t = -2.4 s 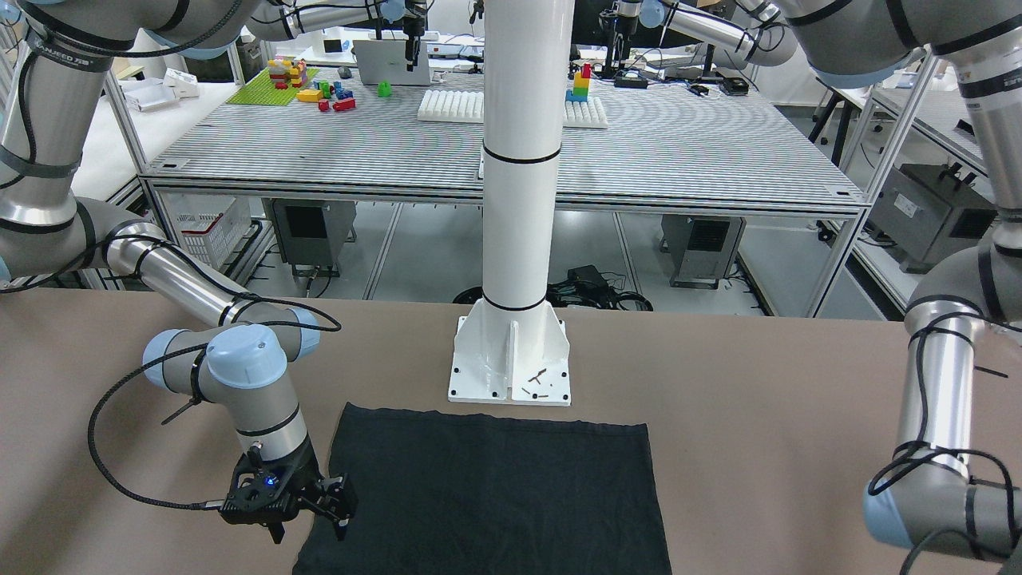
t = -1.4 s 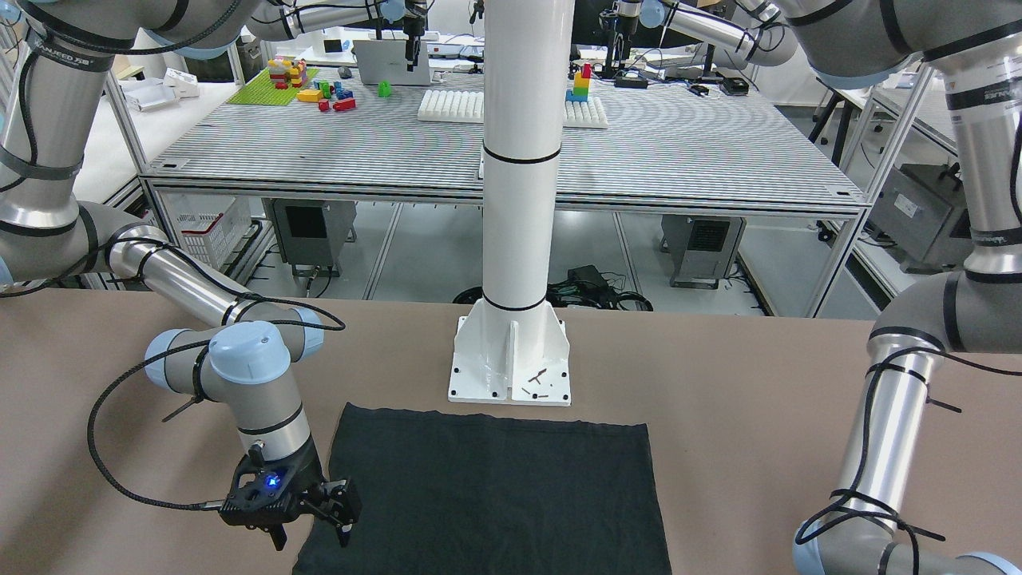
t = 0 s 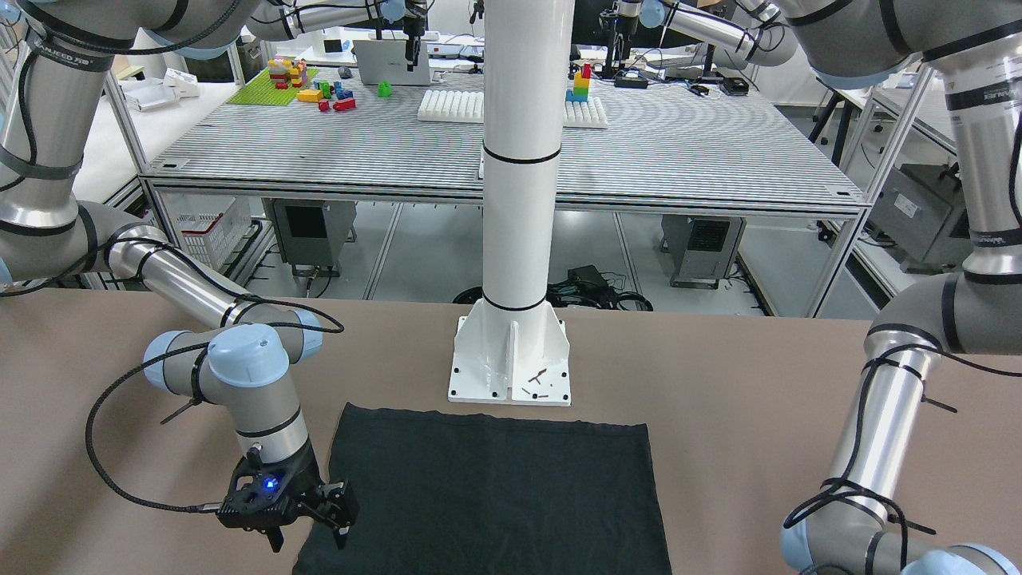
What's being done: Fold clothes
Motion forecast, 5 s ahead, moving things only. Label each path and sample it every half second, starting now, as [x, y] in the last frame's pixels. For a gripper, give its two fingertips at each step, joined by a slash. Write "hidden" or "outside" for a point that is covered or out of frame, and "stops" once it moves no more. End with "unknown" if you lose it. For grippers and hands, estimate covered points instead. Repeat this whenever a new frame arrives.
left gripper: [276, 551]/[340, 548] [272, 555]/[337, 553] [268, 559]/[333, 557] [265, 563]/[329, 562] [261, 567]/[325, 567] [259, 570]/[323, 570] [260, 569]/[324, 570] [262, 567]/[326, 569] [265, 566]/[329, 567] [268, 547]/[328, 553] [279, 518]/[331, 526]

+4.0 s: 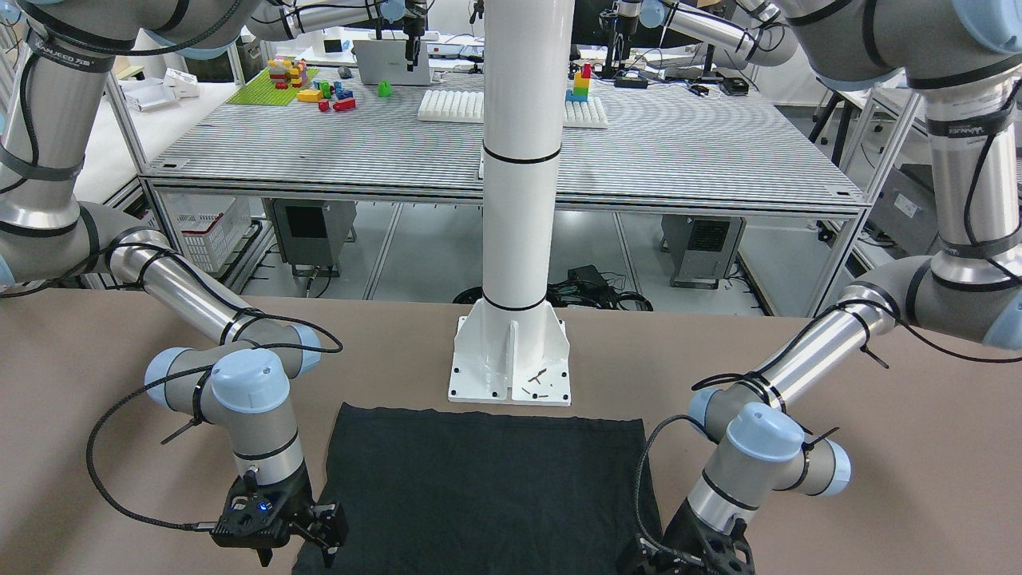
left gripper: [265, 565]/[329, 567] [268, 545]/[328, 551] [280, 514]/[332, 522] [299, 473]/[340, 481] [318, 433]/[349, 441] [331, 410]/[353, 417] [340, 405]/[353, 409] [348, 401]/[353, 402] stops
right gripper: outside [636, 546]/[688, 564] [634, 539]/[686, 556] [632, 525]/[682, 544] [629, 512]/[678, 531] [627, 506]/[674, 522] [625, 508]/[672, 519] [623, 507]/[670, 513] [625, 479]/[663, 483] [626, 450]/[657, 452] [628, 422]/[650, 422]

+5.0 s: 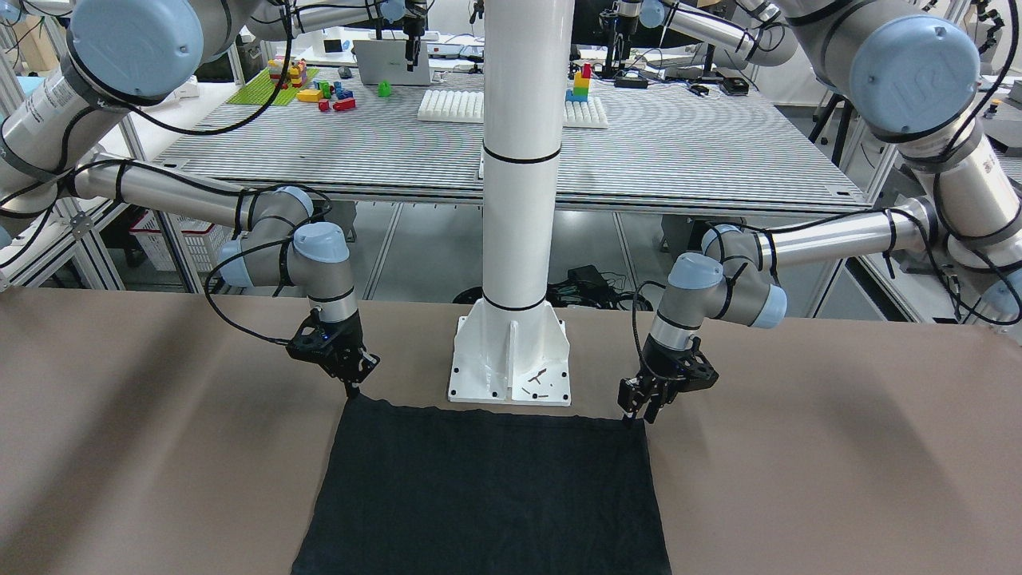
black cloth: [489, 492] [489, 492] [489, 492] [490, 490] [492, 489] [491, 486] [488, 494] [480, 528] [462, 551] [431, 562] [393, 569]
left gripper: [350, 395]/[355, 396] [350, 395]/[355, 396] [350, 394]/[355, 396] [351, 390]/[356, 391] [353, 385]/[358, 387] [348, 377]/[353, 378] [328, 396]/[333, 398] [269, 487]/[276, 488] [229, 546]/[237, 546] [212, 569]/[220, 569] outside
right gripper: [628, 422]/[650, 422] [631, 422]/[650, 422] [634, 422]/[650, 422] [637, 410]/[648, 411] [640, 398]/[647, 400] [635, 390]/[641, 391] [641, 411]/[648, 413] [678, 509]/[685, 512] [702, 560]/[710, 562] [712, 573]/[720, 573] outside

